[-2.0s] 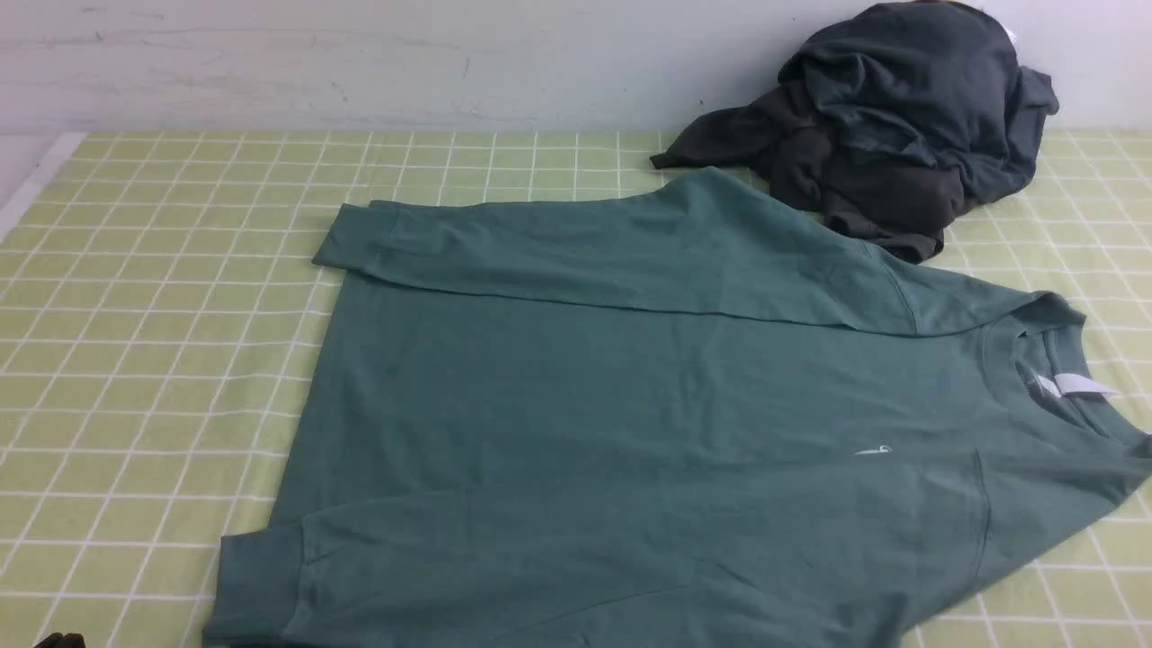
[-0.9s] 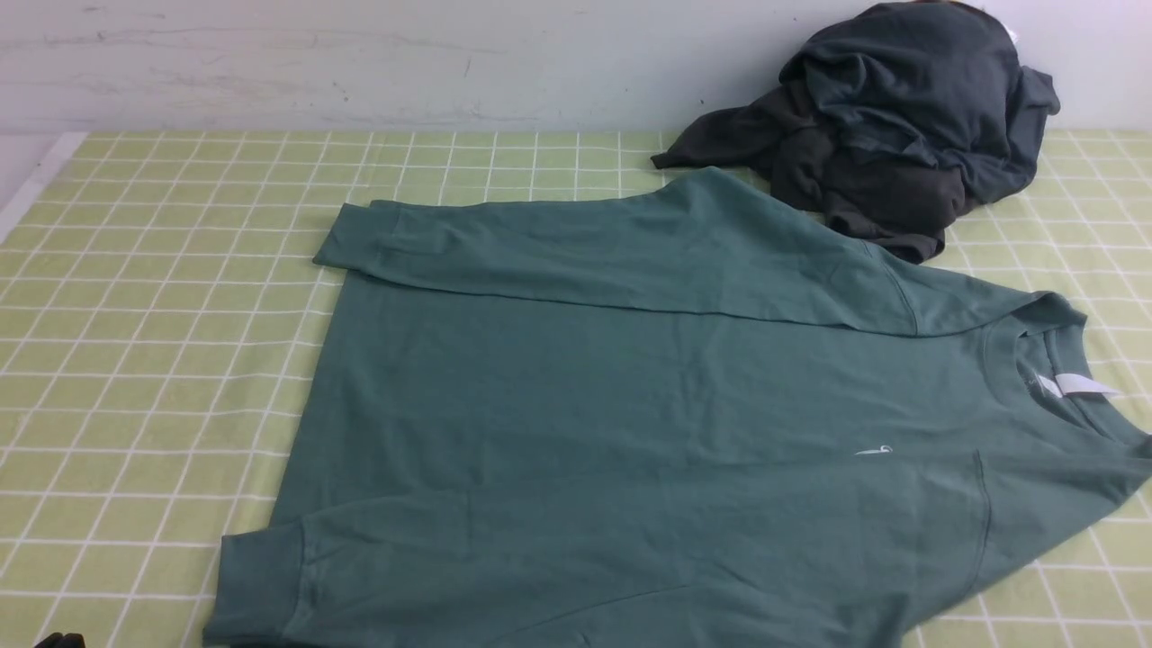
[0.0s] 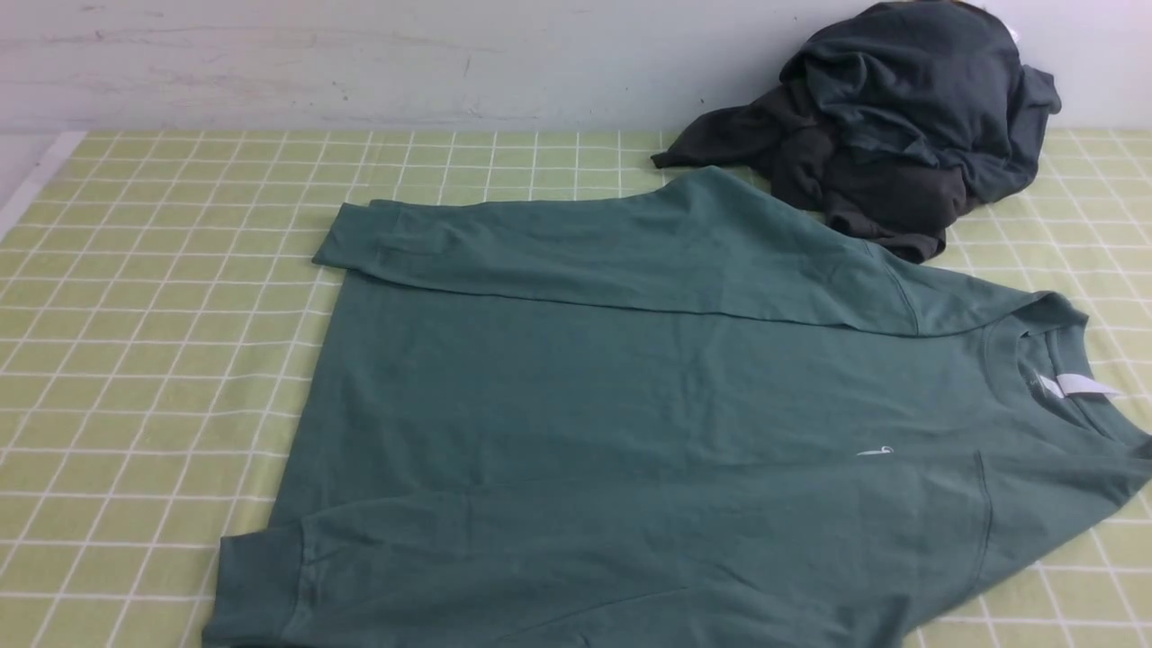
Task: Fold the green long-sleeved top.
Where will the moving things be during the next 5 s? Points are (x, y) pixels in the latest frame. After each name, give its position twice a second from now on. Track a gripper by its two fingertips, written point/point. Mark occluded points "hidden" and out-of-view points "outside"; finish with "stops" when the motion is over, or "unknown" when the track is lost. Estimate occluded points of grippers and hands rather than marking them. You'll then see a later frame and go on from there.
robot's left gripper: outside (103, 403)/(103, 403) (227, 525)/(287, 529) (237, 555)/(262, 552) (371, 274)/(371, 274) (314, 262)/(314, 262) (311, 326)/(312, 326) (342, 329)/(381, 331) (359, 343)/(397, 346) (363, 354)/(399, 356) (377, 354)/(379, 354)
robot's right gripper: outside outside (1062, 484)/(1063, 484) (1033, 466)/(1034, 466) (1038, 465)/(1039, 464) (1042, 458)/(1042, 457) (943, 429)/(961, 423) (925, 461)/(980, 445) (960, 470)/(972, 469) (952, 465)/(995, 463) (975, 452)/(978, 452)

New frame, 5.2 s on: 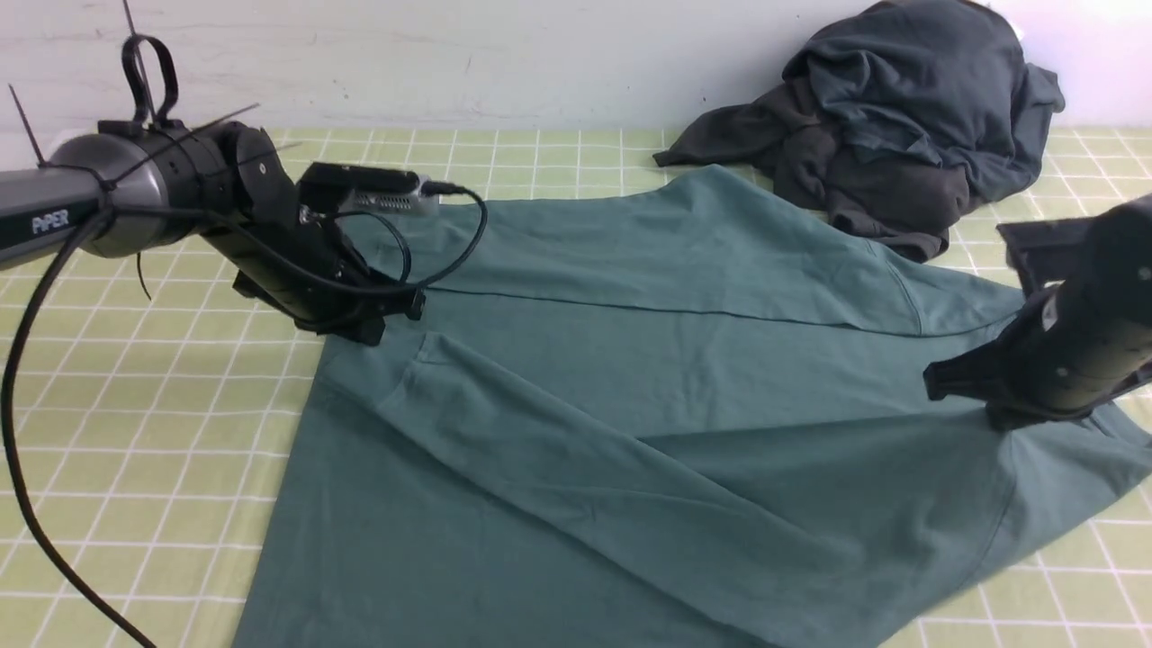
robot's left gripper: (376, 334)/(378, 334) (373, 280)/(375, 281) (329, 213)/(368, 216) (347, 245)/(363, 244) (343, 240)/(352, 241) (324, 255)/(352, 255) (339, 213)/(342, 213) (294, 331)/(297, 332) (276, 495)/(317, 518) (282, 638)/outside (300, 607)/(301, 608)
robot's right gripper: (1000, 421)/(1001, 421) (1030, 410)/(1031, 410) (1029, 413)/(1046, 412) (1027, 422)/(1050, 419) (1024, 419)/(1046, 416) (1003, 422)/(1025, 418) (1009, 409)/(1031, 405) (1015, 377)/(1037, 373) (939, 410)/(958, 407) (848, 435)/(864, 428) (870, 370)/(882, 363)

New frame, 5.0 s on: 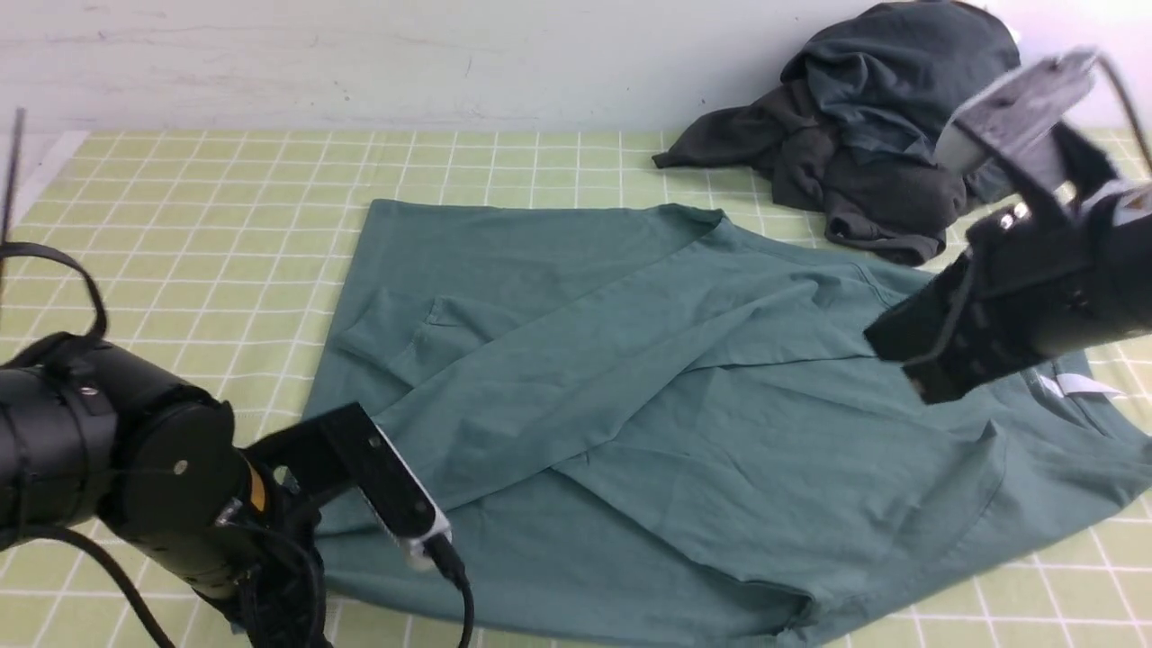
green long-sleeved top: (662, 425) (662, 422) (662, 420) (677, 360) (700, 302) (711, 301) (711, 301) (711, 302) (711, 302) (729, 300) (742, 292)
robot's left gripper: (298, 598)/(299, 600) (287, 580)/(288, 581) (287, 580)/(288, 581) (276, 423)/(277, 424) (387, 161)/(388, 161) (341, 165)/(397, 171) (376, 180)/(383, 181) (379, 346)/(379, 346) (280, 84)/(280, 84) (74, 241)/(75, 241) outside
robot's right gripper: (879, 350)/(887, 343) (976, 542)/(974, 512) (988, 573)/(975, 535) (1018, 396)/(1019, 395) (942, 223)/(943, 222) (926, 235)/(959, 218) (861, 291)/(861, 291) outside (1079, 311)/(1139, 317) (1045, 341)/(1061, 344) outside

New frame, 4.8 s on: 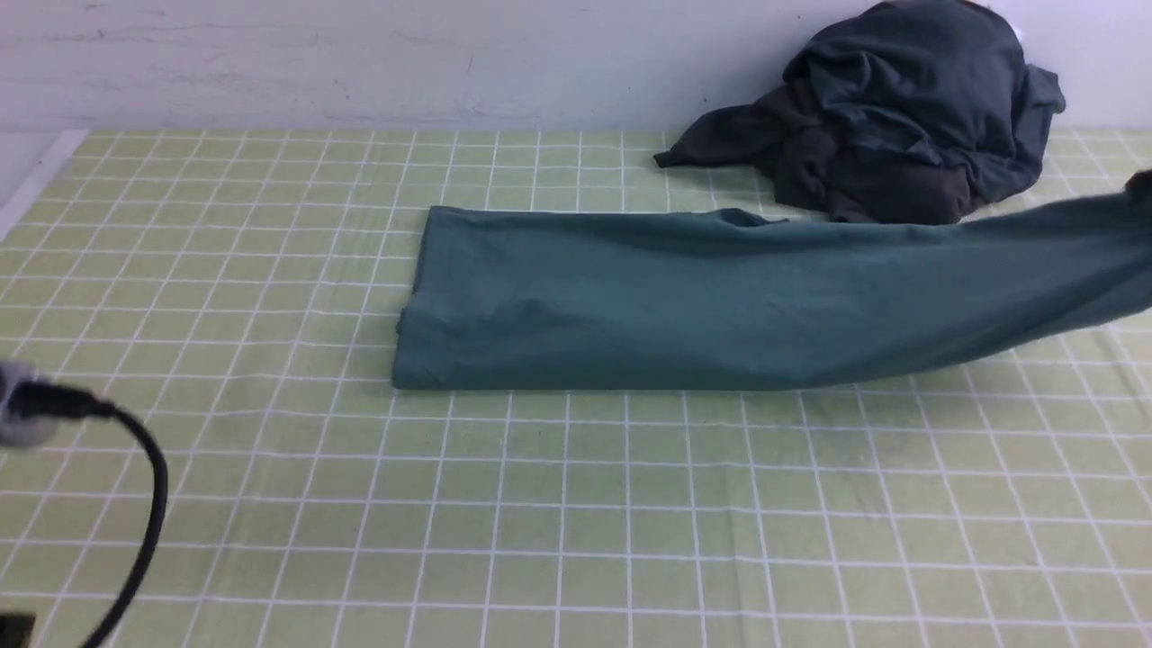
green long-sleeved top: (756, 297) (720, 284) (682, 298) (652, 310) stops
robot's right gripper: outside (830, 78)/(840, 79) (509, 233)/(541, 233) (552, 277)/(569, 272) (466, 315)/(466, 315) outside outside (1104, 453)/(1104, 453) (1089, 613)/(1089, 613) outside outside

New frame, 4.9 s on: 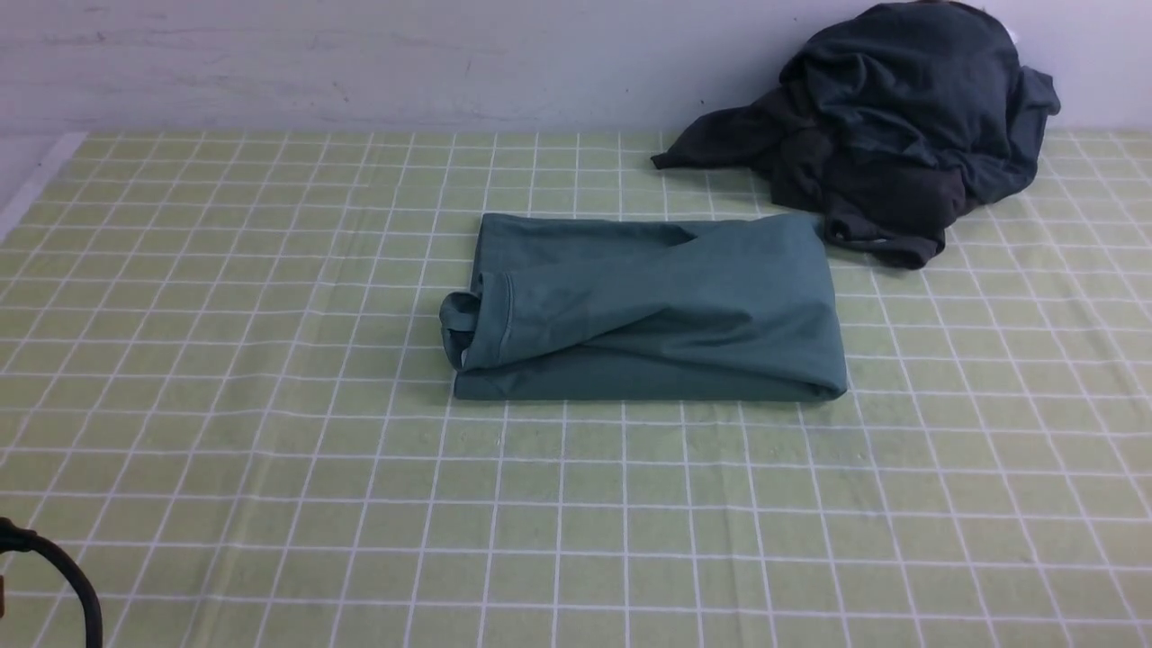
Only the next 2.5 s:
robot's left gripper: outside outside (41, 601)/(41, 601) outside stops

